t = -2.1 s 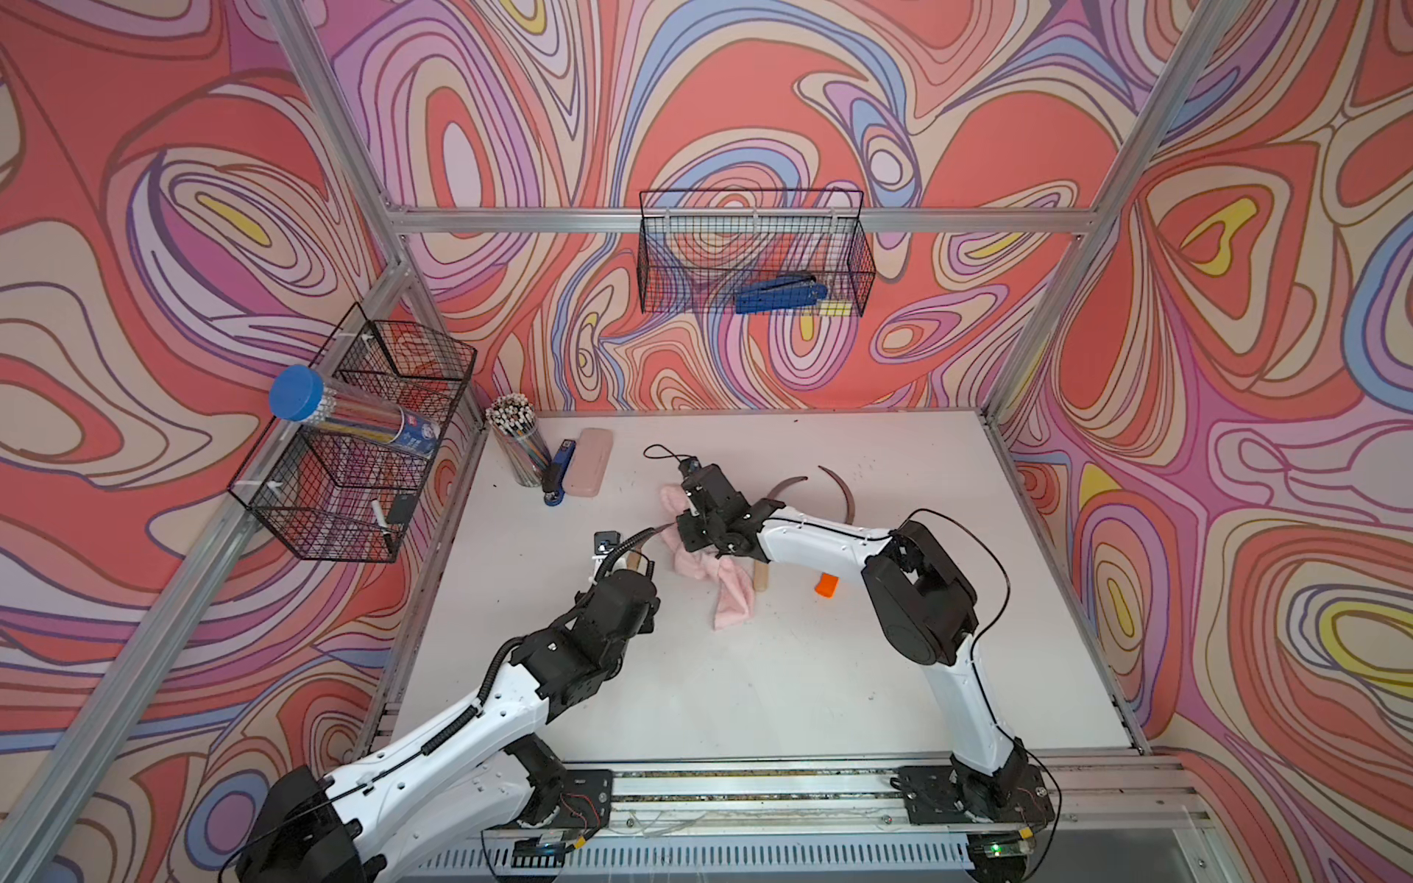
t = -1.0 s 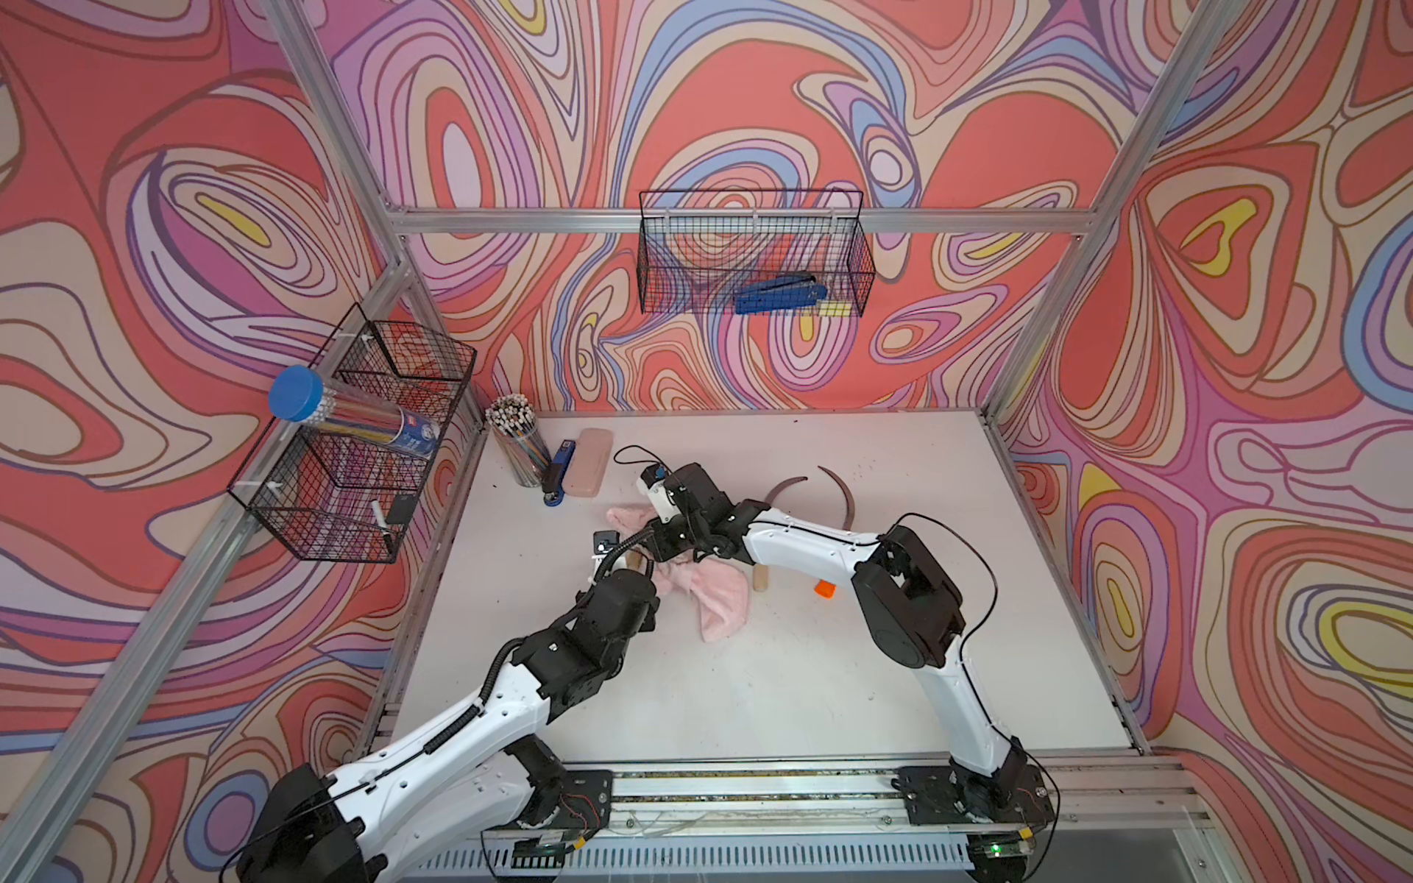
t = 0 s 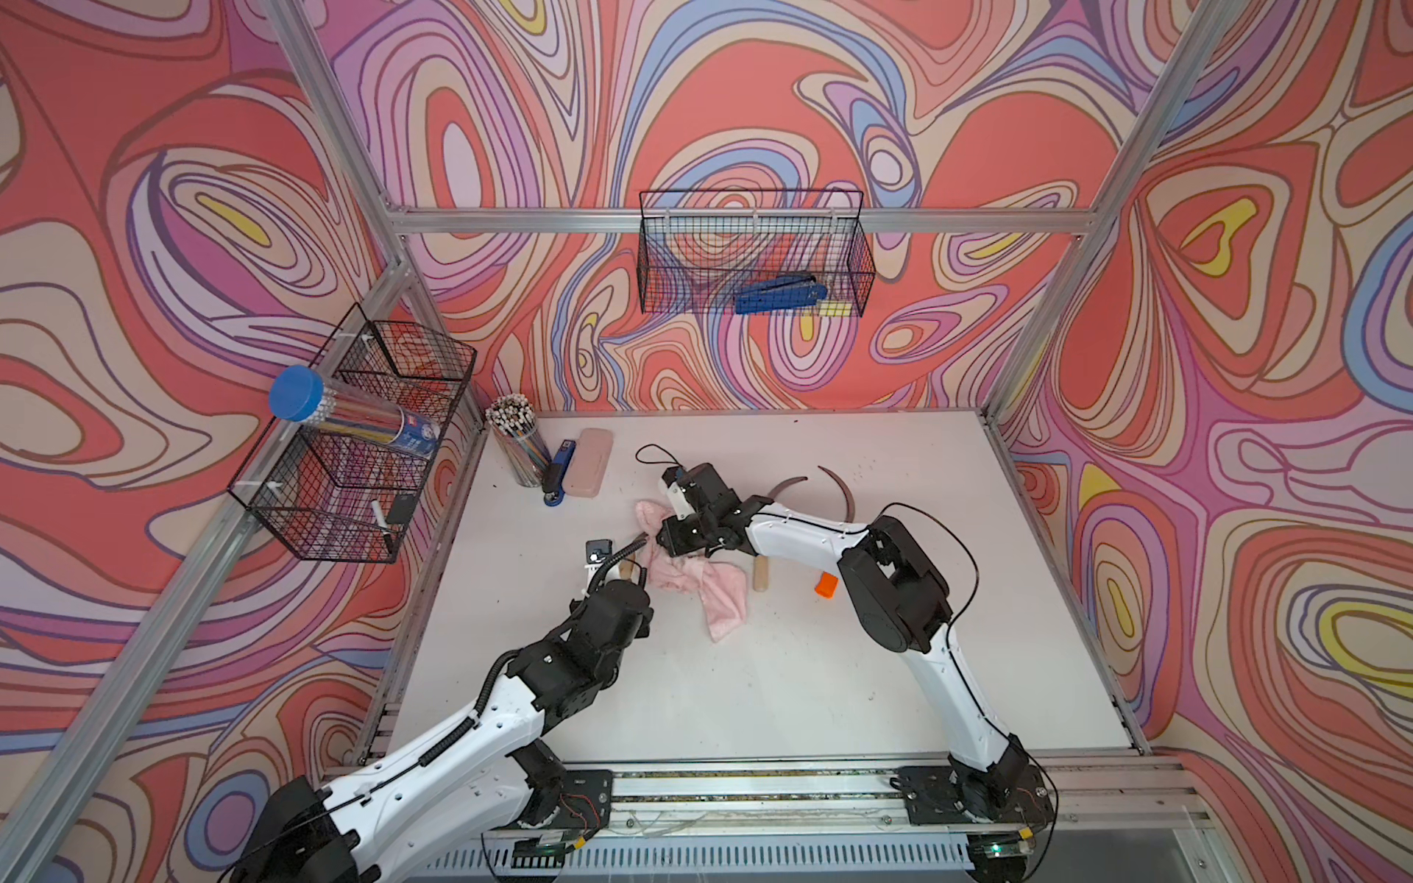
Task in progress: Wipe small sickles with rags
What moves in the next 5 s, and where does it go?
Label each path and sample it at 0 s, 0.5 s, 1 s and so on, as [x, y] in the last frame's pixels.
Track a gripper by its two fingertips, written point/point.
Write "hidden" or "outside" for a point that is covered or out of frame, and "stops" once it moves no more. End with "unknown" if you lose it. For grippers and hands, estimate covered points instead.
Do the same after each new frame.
robot's right gripper: [658, 540]/[663, 538] [639, 558]/[643, 556] [688, 533]/[693, 532] [644, 549]/[649, 547] [636, 559]/[641, 557] [647, 544]/[652, 542] [664, 539]/[669, 538] [672, 532]/[677, 530] [638, 558]/[643, 555] [640, 534]/[645, 532] [698, 516]/[703, 515]

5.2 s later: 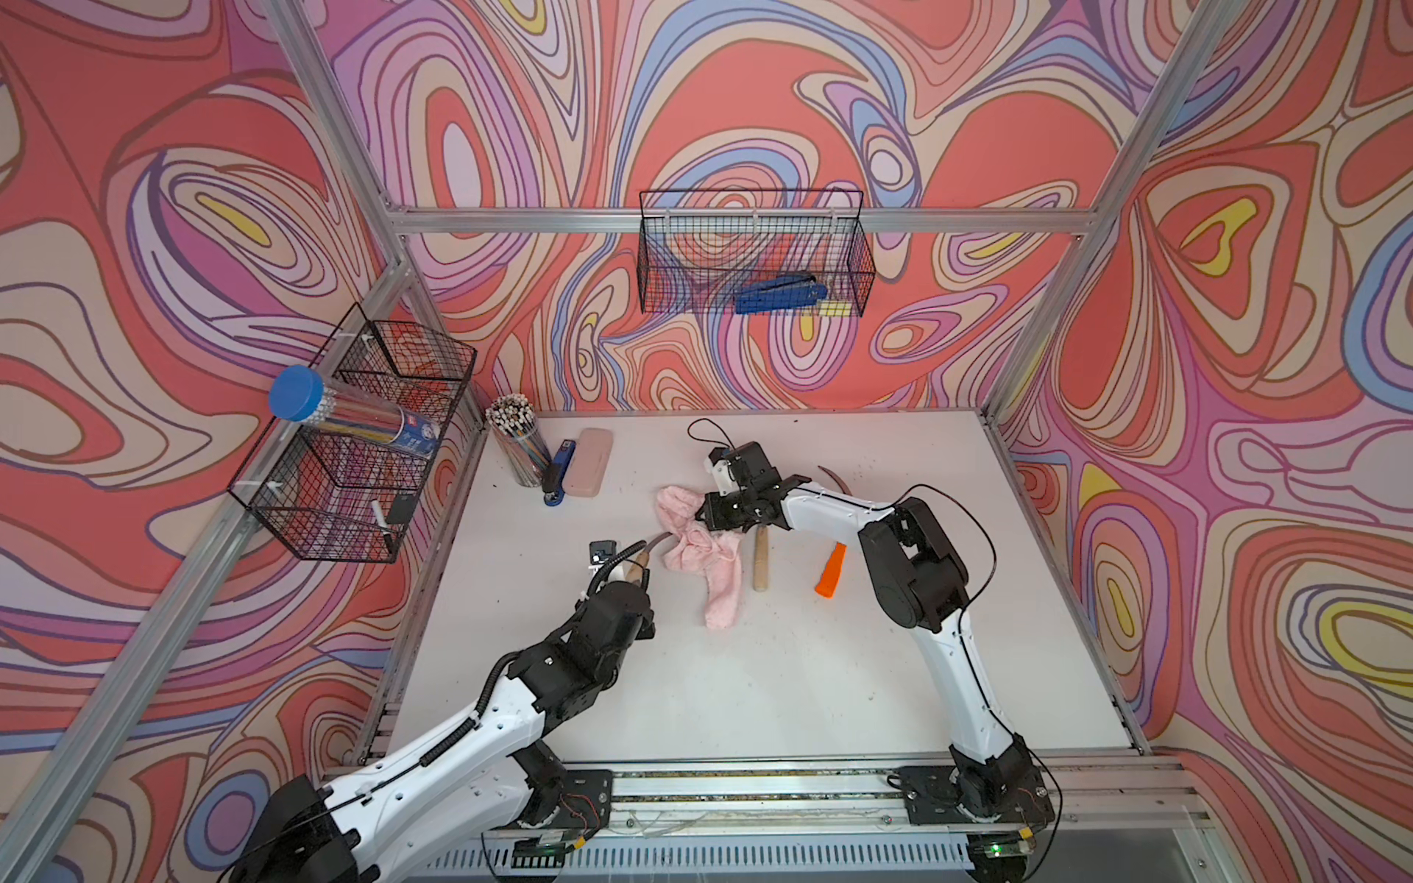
pink rag: [704, 550] [695, 574] [693, 578] [709, 559] [728, 540] [759, 525] [789, 557] [775, 565] [751, 568] [727, 571] [710, 561]
small sickle with wooden handle: [636, 554] [634, 556] [631, 556] [631, 554] [630, 551] [625, 545] [628, 549] [645, 551] [664, 554] [683, 556] [688, 552]
robot's left gripper: [622, 584]/[636, 583] [618, 584]/[632, 583] [617, 583]/[631, 582] [617, 583]/[631, 582] [616, 584]/[629, 582] [605, 584]/[618, 580] [610, 603]/[620, 596] [632, 599]/[639, 591] [635, 586]/[640, 579] [666, 600]/[670, 594] [682, 595]/[686, 589]
robot's right gripper: [700, 516]/[704, 516] [662, 535]/[667, 533] [653, 540]/[658, 537] [700, 520]/[705, 519] [722, 487]/[728, 486] [741, 486]/[747, 485] [775, 506]/[781, 504] [741, 539]/[746, 536] [711, 556]/[717, 554] [692, 528]/[698, 527] [666, 523]/[671, 522]

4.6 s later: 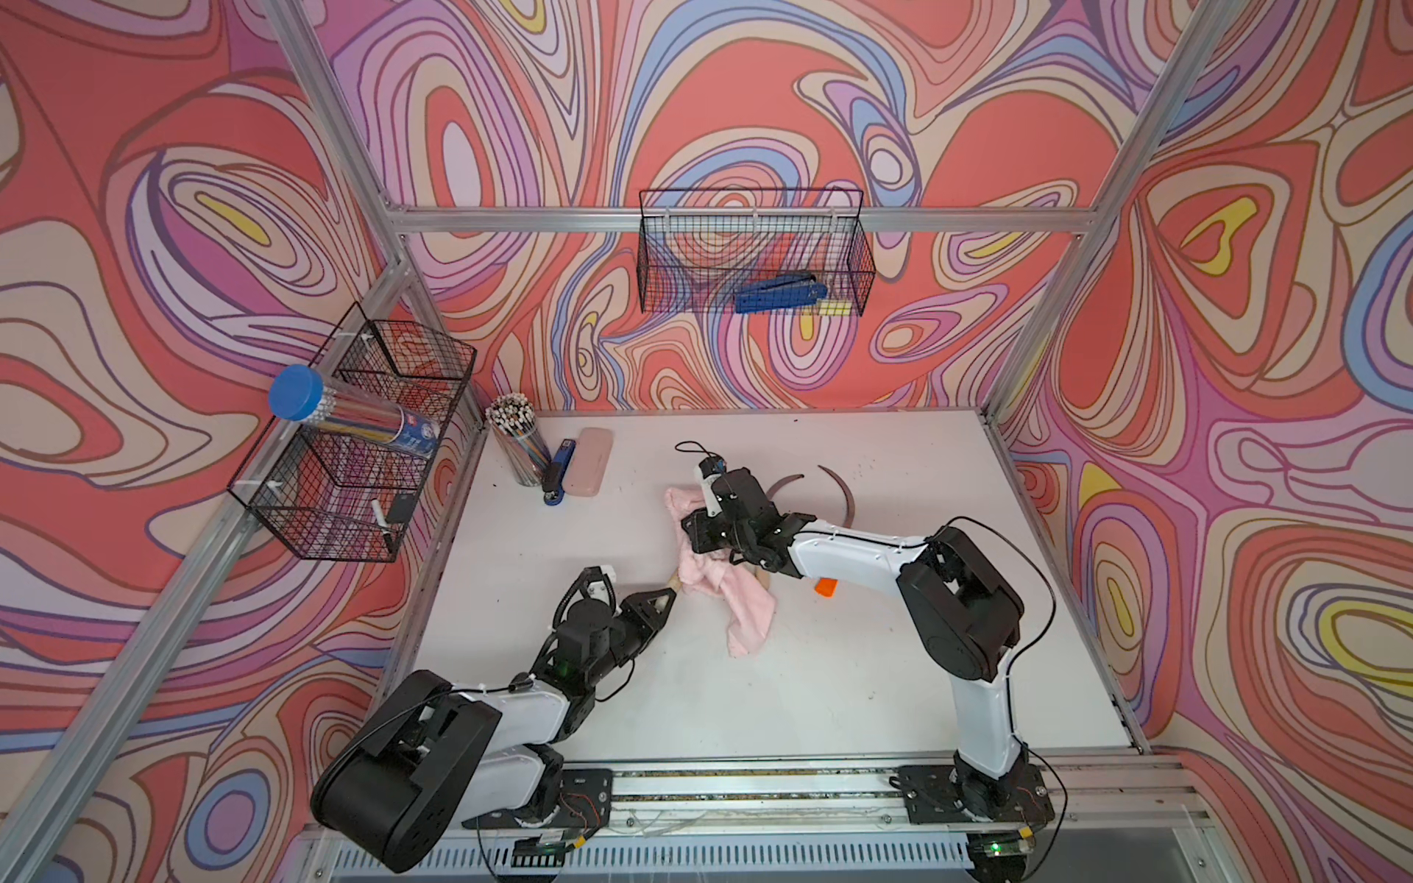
pink rag: [722, 572] [708, 559] [687, 555] [688, 553] [742, 545] [733, 578] [724, 611] [706, 647] [702, 647] [699, 641] [696, 632]
small sickle with wooden handle: [687, 556] [687, 551] [683, 542] [677, 537] [669, 539] [667, 526] [665, 514] [667, 506] stops
robot's left gripper: [669, 601]/[674, 594] [682, 593]/[687, 587] [666, 587]/[671, 582] [671, 594]/[676, 588] [649, 595]/[655, 589] [648, 581]/[654, 574] [644, 574]/[651, 567] stops
robot's right gripper: [684, 524]/[689, 523] [661, 525]/[666, 524] [632, 516]/[637, 514] [626, 532]/[631, 529] [716, 503]/[721, 501] [722, 558]/[728, 556] [685, 568]/[690, 566] [655, 619]/[660, 615] [646, 609]/[651, 606] [662, 599]/[666, 596] [645, 607]/[649, 604]

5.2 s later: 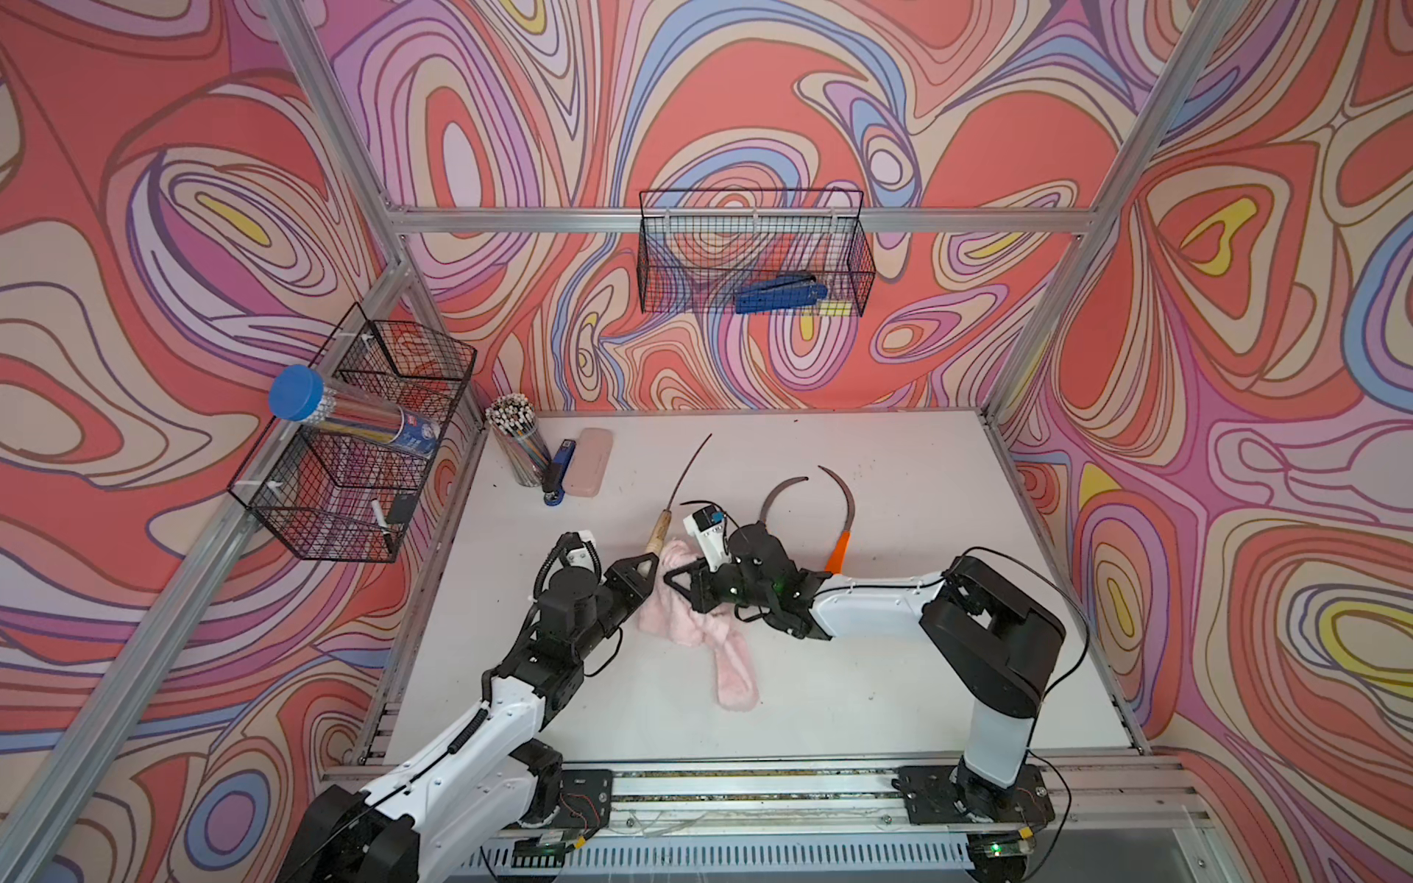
pink rag: [693, 620] [699, 604] [700, 627] [697, 642] [700, 607] [706, 578] [698, 634] [701, 611] [705, 588] [709, 565] [700, 553]
robot's right gripper: [664, 579]/[669, 577] [679, 545]/[684, 544] [645, 610]/[650, 607] [644, 617]/[649, 613] [674, 561]/[679, 559] [682, 534]/[687, 533] [644, 604]/[649, 601] [693, 539]/[698, 538] [687, 513]/[690, 512] [685, 517]/[689, 517] [672, 511]/[676, 510]

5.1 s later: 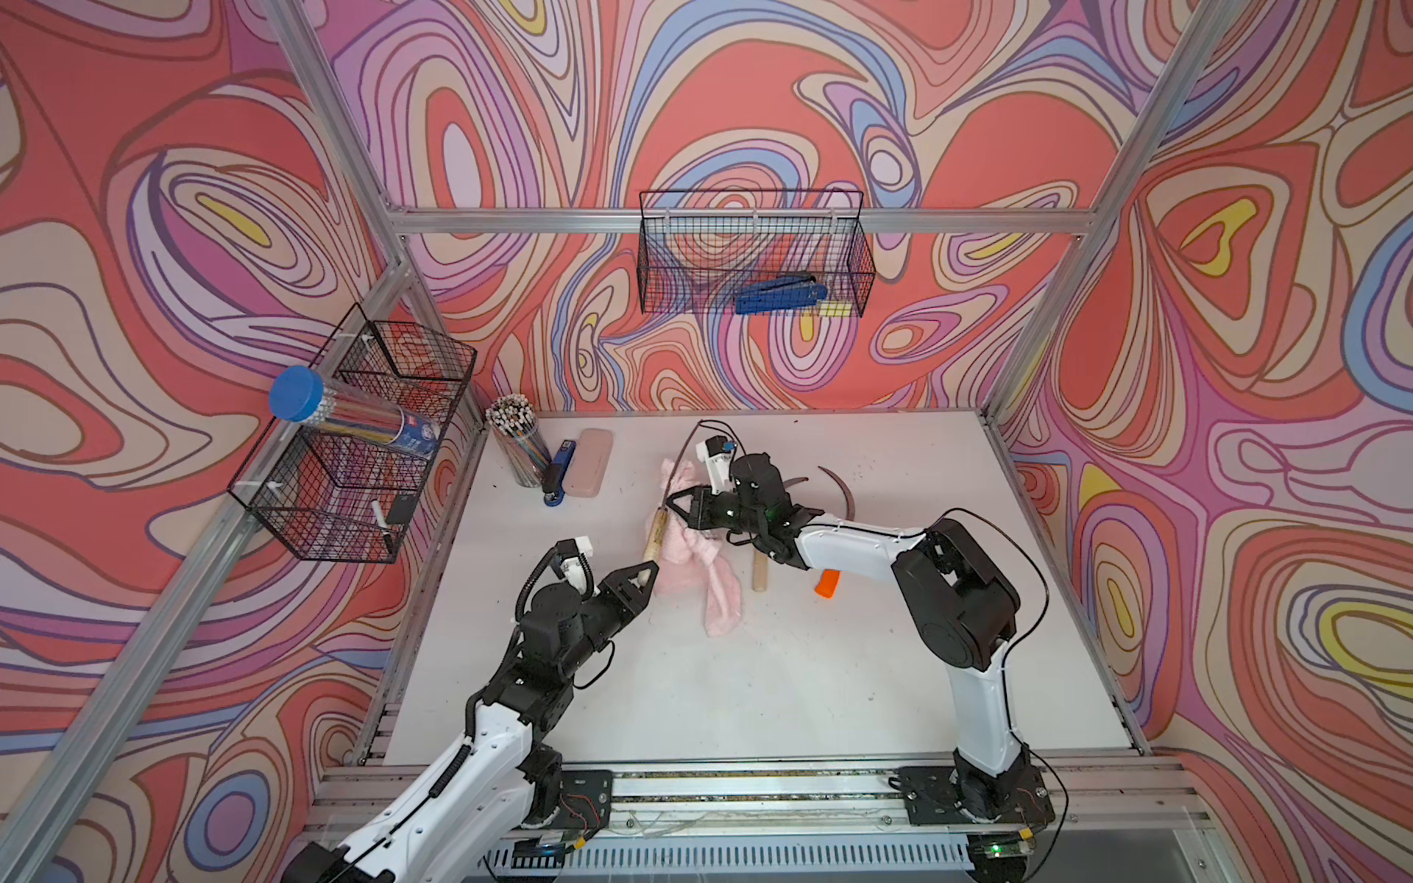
pink rag: [698, 550] [704, 536] [713, 506] [705, 529] [698, 547] [718, 499] [724, 466] [726, 482] [694, 559] [713, 532] [731, 504]
robot's right gripper: [668, 499]/[672, 499] [685, 485]/[689, 485] [695, 457]/[699, 457] [679, 492]/[684, 492] [660, 507]/[665, 506] [694, 450]/[699, 450] [703, 418]/[708, 418] [706, 437]/[711, 437] [658, 522]/[663, 520] [681, 495]/[686, 494] [736, 406]/[741, 407]

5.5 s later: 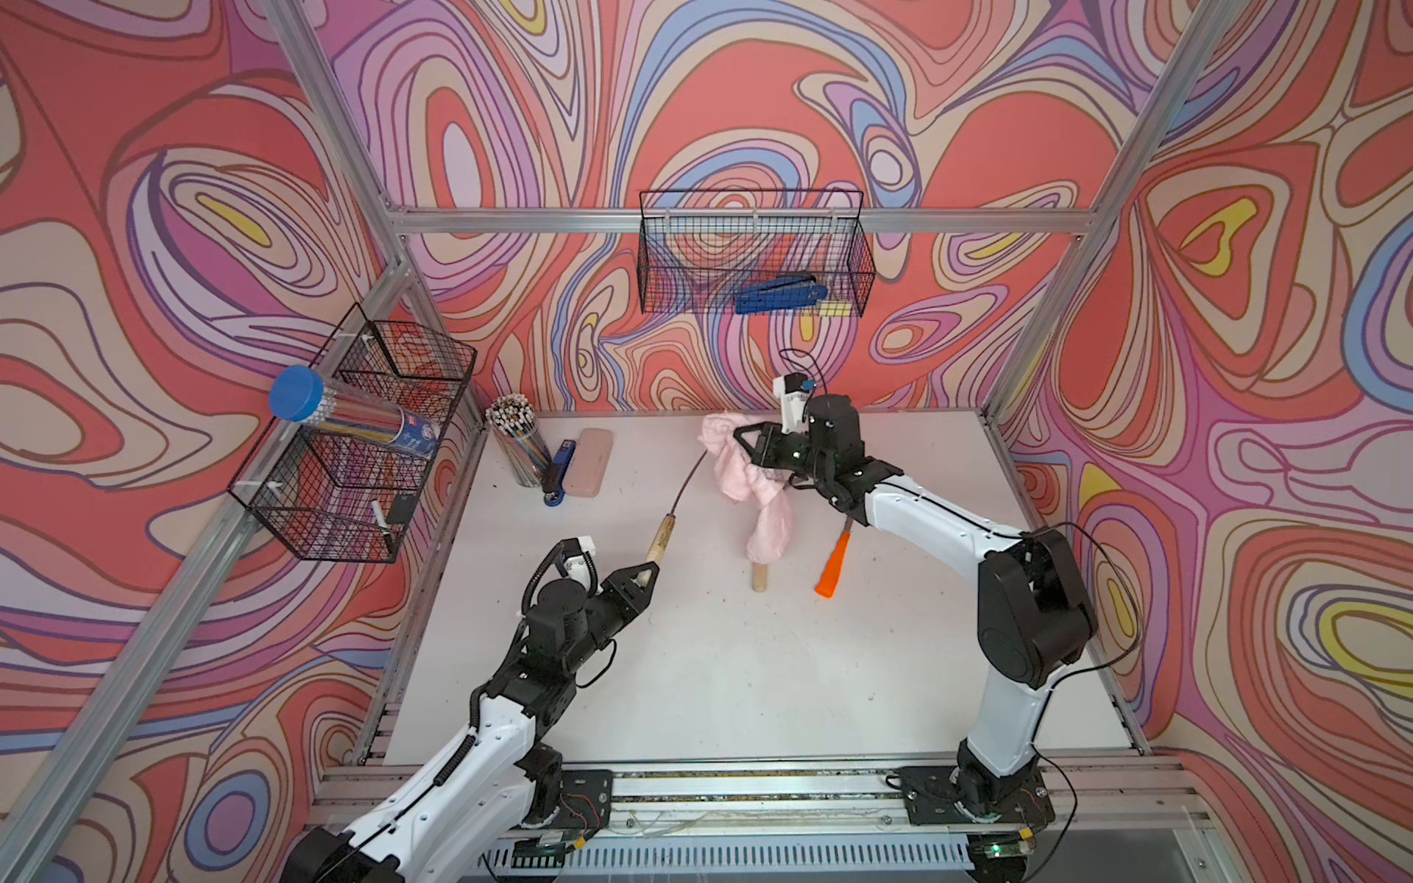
pink rag: [748, 479] [772, 479] [795, 479] [779, 478] [762, 478] [746, 477] [720, 505] [701, 552] [707, 527] stops
robot's right gripper: [735, 431]/[739, 431] [678, 494]/[682, 492] [787, 429]/[793, 429] [727, 435]/[732, 435] [715, 434]/[719, 434] [730, 433]/[733, 434] [694, 461]/[698, 462] [653, 528]/[657, 528] [675, 503]/[679, 503] [688, 445]/[693, 445] [663, 519]/[667, 518]

